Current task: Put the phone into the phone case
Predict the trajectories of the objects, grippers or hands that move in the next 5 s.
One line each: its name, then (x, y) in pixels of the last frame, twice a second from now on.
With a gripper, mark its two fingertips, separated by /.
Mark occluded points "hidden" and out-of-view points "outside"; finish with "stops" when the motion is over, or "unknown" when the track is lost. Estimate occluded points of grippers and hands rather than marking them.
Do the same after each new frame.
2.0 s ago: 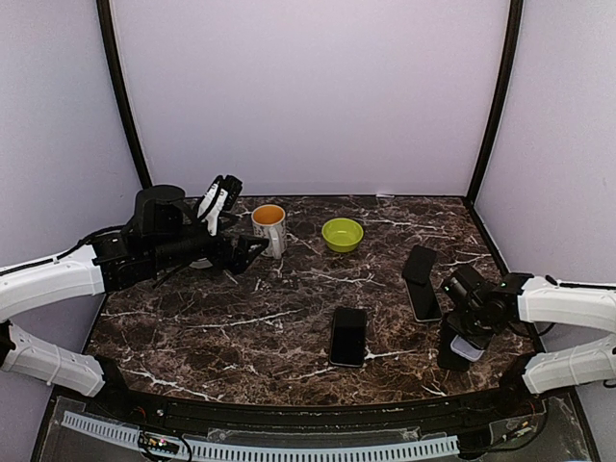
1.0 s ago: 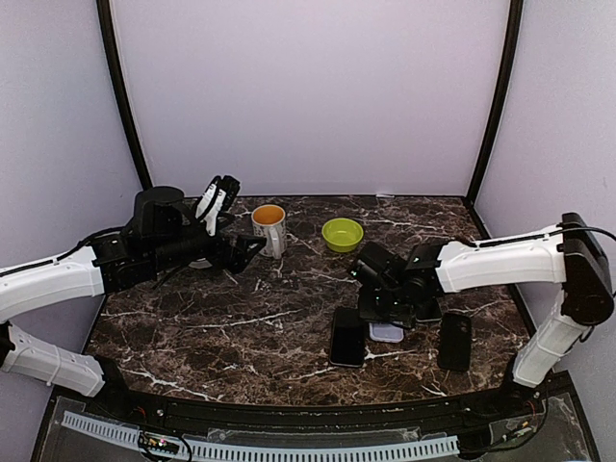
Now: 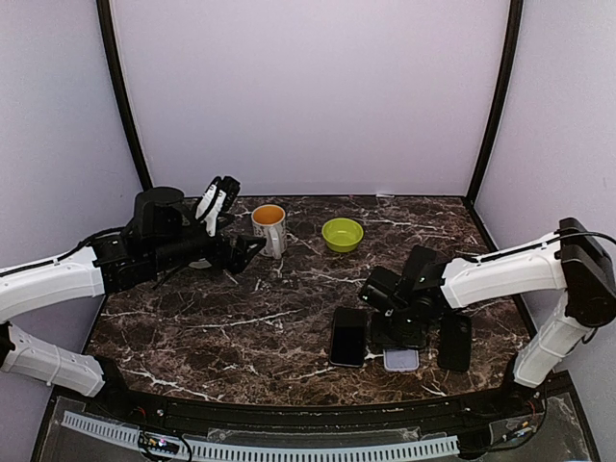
lavender phone case: (400, 342) (400, 342) (400, 342) (400, 342) (400, 342) (400, 342) (400, 342) (389, 338) (361, 329) stops
black phone with silver edge: (348, 336) (348, 336) (347, 337) (332, 340) (306, 334) stops
right gripper: (375, 343)/(423, 346) (346, 321)/(405, 326) (323, 330)/(382, 335) (307, 339)/(360, 341) (283, 333)/(334, 334) (323, 321)/(387, 324) (370, 345)/(422, 345) (361, 344)/(406, 340) (334, 333)/(379, 332) (334, 331)/(380, 332) (372, 256)/(423, 272)

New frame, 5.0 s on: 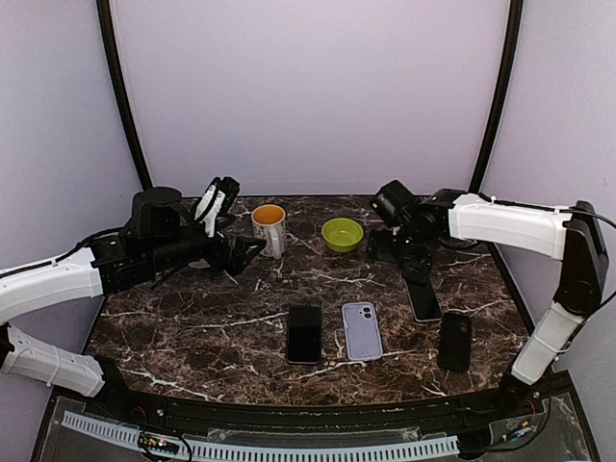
all-black phone: (419, 264) (419, 264) (419, 264) (416, 261) (404, 250) (331, 248) (286, 261) (279, 249) (265, 216) (264, 175) (282, 195)
left gripper: (267, 242)/(238, 218) (267, 242)/(238, 218) (267, 242)/(238, 218) (267, 242)/(238, 218) (267, 241)/(238, 218) (268, 224)/(247, 205) (263, 229)/(256, 222) (255, 242)/(252, 229) (238, 217)/(234, 208) (232, 179)/(227, 175) (244, 196)/(240, 191)
right gripper: (370, 256)/(421, 272) (408, 250)/(456, 260) (401, 255)/(447, 267) (402, 254)/(436, 261) (390, 243)/(422, 247) (318, 255)/(340, 262) (285, 274)/(303, 269) (273, 271)/(293, 261) (299, 231)/(333, 204) (297, 223)/(316, 211) (295, 192)/(301, 186)

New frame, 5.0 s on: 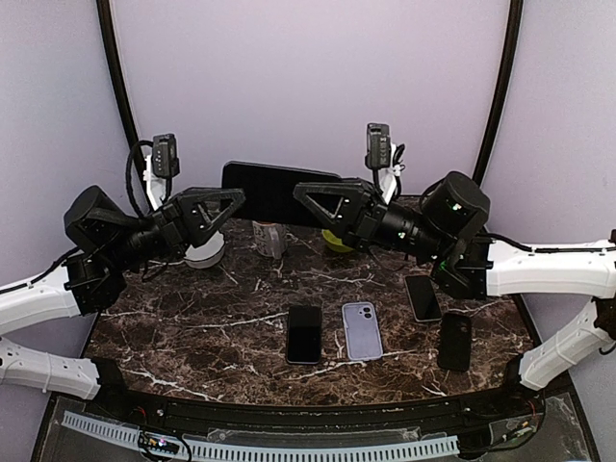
all-black phone: (282, 195) (300, 234) (300, 254) (291, 251) (267, 209) (255, 189) (279, 205) (331, 247) (353, 307) (361, 329) (358, 302)
left gripper: (244, 196)/(240, 192) (245, 246)/(237, 209) (268, 271)/(259, 247) (275, 273)/(267, 259) (256, 238)/(250, 229) (248, 222)/(242, 215) (256, 233)/(244, 219) (270, 252)/(242, 224) (271, 243)/(248, 232) (270, 237)/(248, 232) (269, 235)/(247, 231)
right gripper: (295, 192)/(301, 186) (310, 226)/(318, 216) (302, 248)/(310, 236) (284, 248)/(292, 236) (249, 213)/(262, 206) (230, 191)/(245, 186) (254, 199)/(276, 199) (314, 245)/(348, 249) (333, 303)/(371, 304) (340, 326)/(380, 326) (336, 299)/(376, 300)

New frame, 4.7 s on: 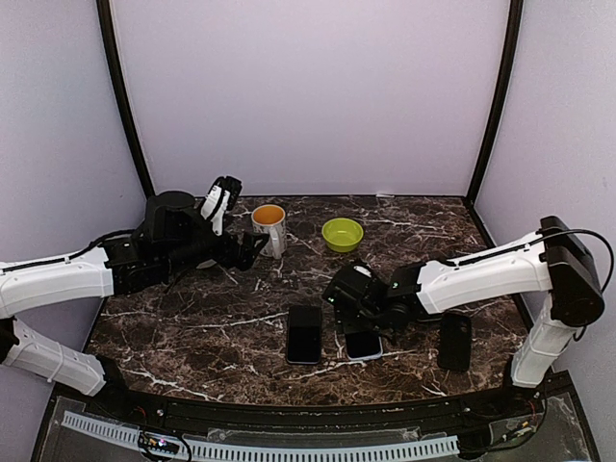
all-black phone: (361, 330) (356, 277) (345, 250) (355, 272) (365, 302) (363, 324) (361, 327) (356, 330) (353, 331) stops
right gripper: (340, 328)/(380, 327) (332, 273)/(373, 275) (320, 252)/(350, 250) (334, 270)/(366, 271) (346, 298)/(384, 302) (344, 323)/(383, 324) (341, 325)/(380, 325) (338, 329)/(378, 325) (335, 332)/(375, 326) (334, 337)/(374, 329) (349, 317)/(359, 317)

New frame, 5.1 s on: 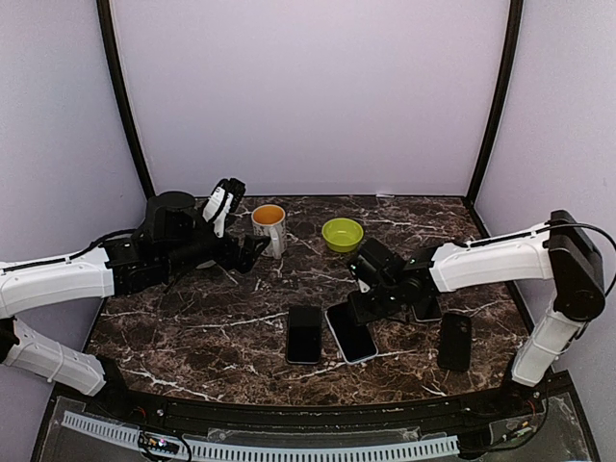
left gripper: (270, 238)/(248, 234) (270, 238)/(248, 234) (270, 238)/(248, 234) (272, 241)/(250, 236) (274, 244)/(252, 239) (276, 247)/(254, 243) (277, 247)/(254, 243) (276, 246)/(254, 243) (276, 247)/(254, 243) (281, 254)/(260, 248) (307, 284)/(290, 264)
right gripper: (355, 320)/(364, 320) (360, 328)/(368, 328) (359, 335)/(367, 334) (361, 333)/(369, 332) (366, 335)/(374, 334) (368, 343)/(376, 341) (355, 349)/(369, 345) (336, 354)/(369, 346) (338, 354)/(371, 347) (341, 356)/(373, 349) (353, 338)/(369, 335)

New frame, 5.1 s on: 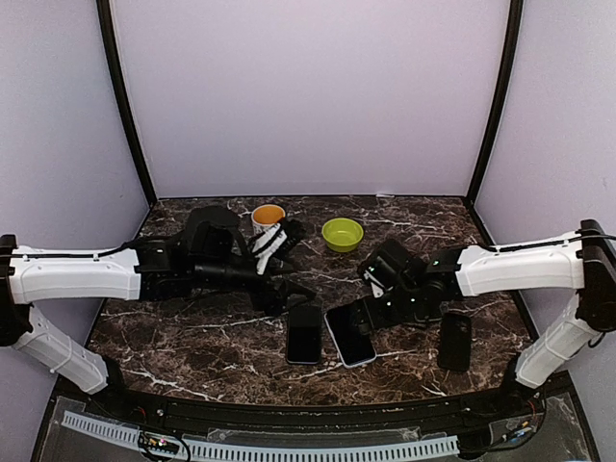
lavender phone case: (350, 336) (350, 336) (350, 336) (349, 336) (349, 336) (349, 336) (345, 328) (334, 303) (328, 274) (319, 277) (311, 300)
all-black phone: (350, 335) (350, 335) (350, 335) (349, 335) (349, 335) (349, 335) (345, 327) (335, 303) (329, 273) (320, 277) (311, 300)
left gripper: (316, 295)/(300, 269) (311, 340)/(320, 331) (308, 344)/(319, 335) (310, 333)/(315, 321) (308, 298)/(302, 284) (306, 276)/(293, 261) (307, 279)/(294, 264) (313, 274)/(301, 262) (318, 252)/(310, 245) (314, 262)/(308, 256) (306, 288)/(299, 281)
right gripper: (357, 331)/(368, 329) (370, 337)/(377, 336) (371, 339)/(378, 338) (363, 345)/(376, 342) (347, 352)/(375, 345) (337, 357)/(374, 348) (334, 349)/(369, 342) (327, 331)/(359, 325) (317, 307)/(349, 302) (317, 299)/(351, 284) (324, 304)/(360, 273)

